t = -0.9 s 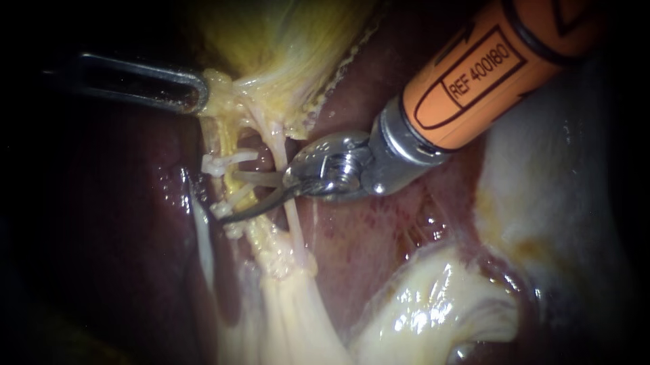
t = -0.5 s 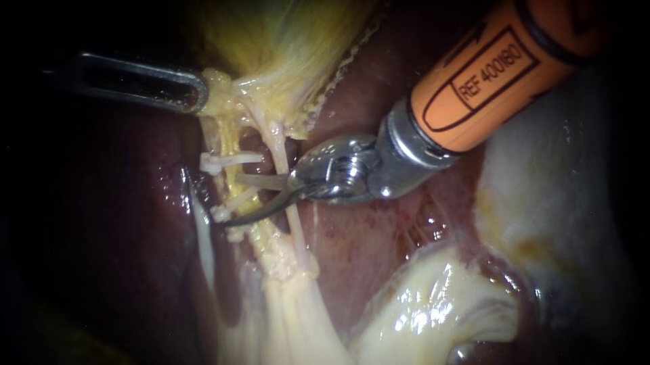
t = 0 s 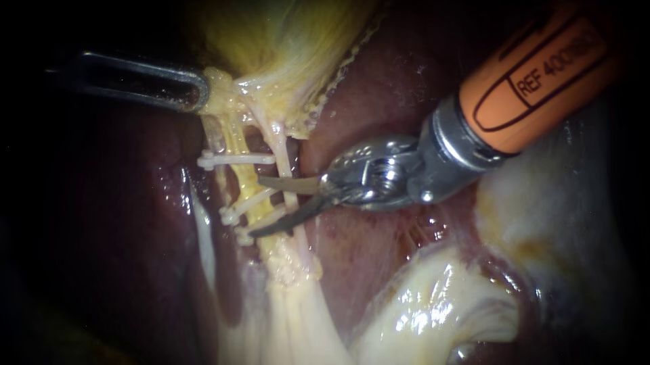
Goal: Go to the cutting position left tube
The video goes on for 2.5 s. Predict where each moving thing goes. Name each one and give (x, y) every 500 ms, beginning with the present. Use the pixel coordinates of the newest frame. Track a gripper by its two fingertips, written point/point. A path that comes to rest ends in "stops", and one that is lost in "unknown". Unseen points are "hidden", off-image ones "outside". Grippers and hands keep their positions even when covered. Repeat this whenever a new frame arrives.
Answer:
right gripper: (258, 179)/(249, 235) (264, 171)/(255, 223) (266, 161)/(258, 210) (256, 163)/(241, 208) (208, 176)/(215, 217) (182, 174)/(196, 220)

